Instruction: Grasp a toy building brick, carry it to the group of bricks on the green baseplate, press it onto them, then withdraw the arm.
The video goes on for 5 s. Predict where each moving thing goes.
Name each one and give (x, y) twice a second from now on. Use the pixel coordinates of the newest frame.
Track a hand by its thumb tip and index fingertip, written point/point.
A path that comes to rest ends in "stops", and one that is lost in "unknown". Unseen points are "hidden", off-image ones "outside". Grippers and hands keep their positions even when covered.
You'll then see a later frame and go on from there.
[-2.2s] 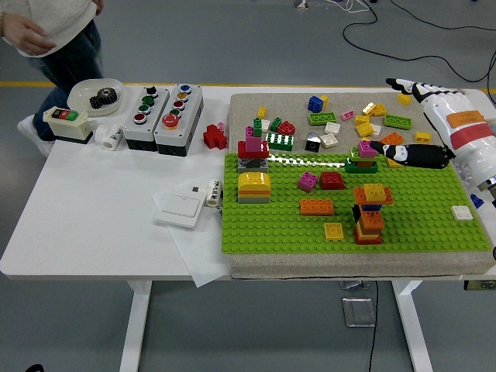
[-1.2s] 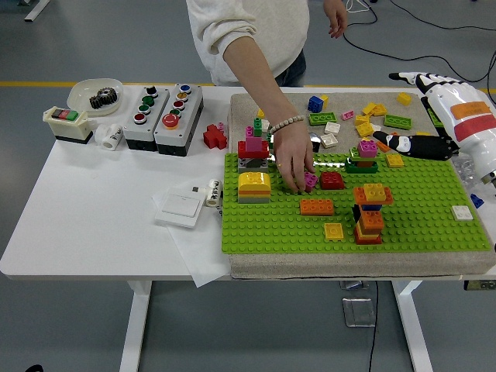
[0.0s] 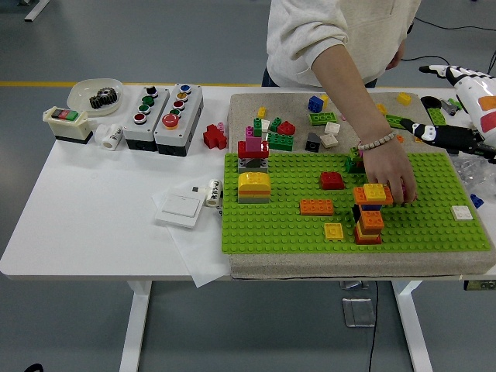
white and black robot hand: (401, 122)/(419, 69) (450, 125)/(470, 80) (468, 157)/(470, 113) (431, 181)/(432, 150) (418, 196)/(414, 163) (407, 203)/(401, 166) (403, 204)/(397, 170) (404, 202)/(399, 177) (405, 200)/(402, 181) stops
human hand (bead bracelet) on the left: (403, 184)/(411, 201) (402, 184)/(407, 202) (384, 112)/(381, 125) (278, 70)/(274, 83) (244, 75)/(236, 87) (237, 85)/(221, 101) (234, 94)/(220, 108) stops
human hand (black watch) on the right: (389, 64)/(387, 69) (389, 65)/(387, 70) (393, 72)/(391, 77) (372, 74)/(372, 78) (352, 70)/(353, 76) (349, 68)/(350, 75) (351, 68)/(352, 76) stops

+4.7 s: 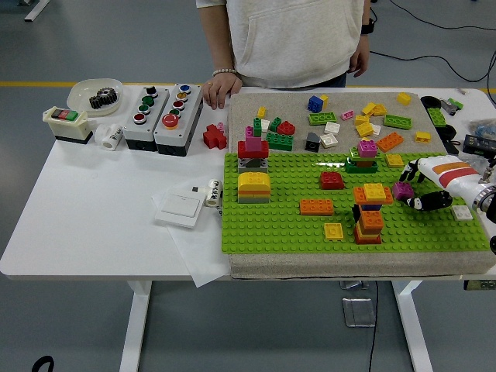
magenta toy brick: (402, 191) (401, 191) (399, 189) (398, 174) (391, 144) (370, 167) (366, 194) (375, 197) (376, 209) (373, 218) (373, 216)
white and black robot hand: (402, 199)/(400, 181) (401, 198)/(401, 183) (398, 195)/(399, 181) (395, 181)/(398, 167) (390, 151)/(393, 135) (370, 176)/(371, 155) (364, 203)/(367, 183) (375, 206)/(376, 187) (375, 217)/(377, 199) (371, 226)/(375, 206) (371, 225)/(375, 206)
human hand (bead bracelet) on the left: (233, 95)/(221, 108) (233, 95)/(221, 108) (233, 95)/(221, 108) (233, 95)/(221, 108) (213, 78)/(201, 85) (198, 92)/(187, 85) stops
human hand (black watch) on the right: (351, 70)/(355, 77) (351, 70)/(356, 76) (350, 70)/(353, 75) (356, 68)/(361, 74) (385, 71)/(395, 76) (360, 121)/(391, 129) (353, 118)/(385, 140) stops

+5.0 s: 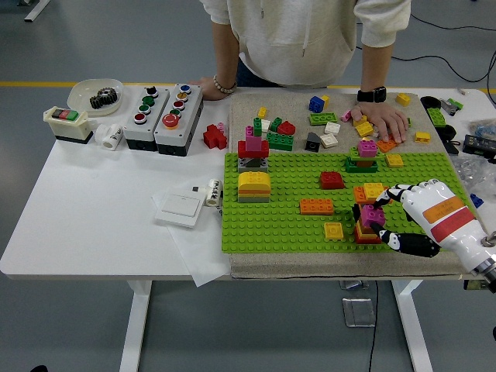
robot's right hand: (381, 220) (384, 221) (387, 224) (392, 221) (392, 223) (389, 226) (390, 227) (391, 225) (389, 222) (388, 217) (392, 219)

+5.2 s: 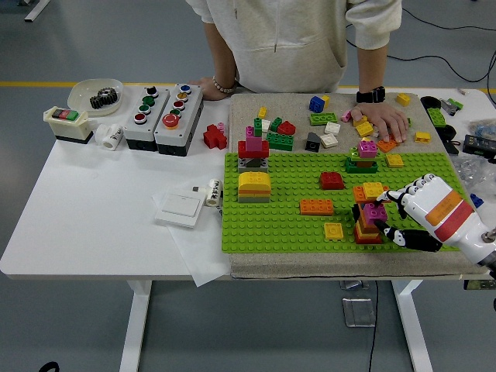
white and black robot hand: (375, 221)/(376, 203) (374, 222)/(374, 205) (374, 221)/(373, 204) (376, 214)/(369, 200) (378, 215)/(367, 199) (377, 219)/(365, 202) (377, 221)/(363, 200) (379, 218)/(365, 193) (378, 210)/(369, 181) (372, 217)/(370, 192) (360, 237)/(361, 213)

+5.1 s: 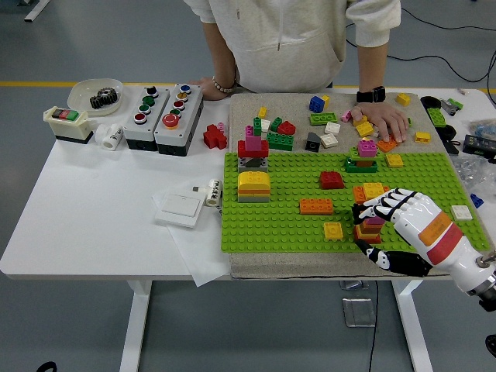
white and black robot hand: (357, 241)/(359, 218) (361, 238)/(359, 219) (364, 236)/(361, 219) (364, 236)/(362, 220) (364, 237)/(361, 221) (365, 240)/(361, 224) (365, 242)/(362, 225) (366, 243)/(363, 226) (366, 242)/(363, 226) (365, 232)/(364, 215) (369, 208)/(370, 182)
human hand (bead bracelet) on the left: (199, 95)/(187, 85) (199, 95)/(187, 85) (199, 95)/(187, 85) (199, 95)/(187, 85) (199, 95)/(187, 85) (199, 95)/(187, 85) (196, 84)/(190, 83) (190, 67)/(196, 78) (175, 33)/(181, 40) (65, 17)/(71, 24) outside
human hand (black watch) on the right: (355, 118)/(386, 140) (355, 118)/(386, 140) (355, 118)/(386, 140) (355, 118)/(386, 140) (355, 118)/(386, 140) (355, 119)/(386, 140) (365, 107)/(386, 125) (380, 88)/(385, 100) (282, 34)/(286, 52) (128, 6)/(132, 20) outside

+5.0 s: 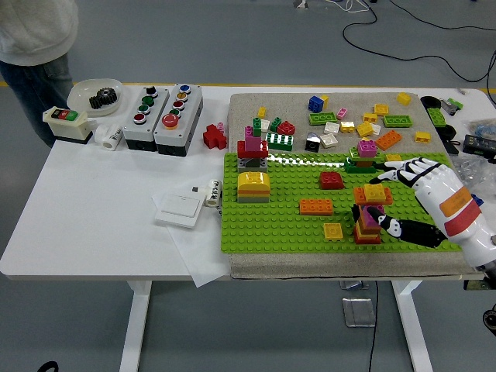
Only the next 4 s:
white and black robot hand: (369, 208)/(370, 182) (380, 167)/(391, 125) (411, 133)/(419, 130) (429, 126)/(421, 127) (436, 126)/(425, 131) (436, 124)/(425, 129) (432, 124)/(424, 130) (452, 112)/(442, 117) (450, 107)/(443, 105)

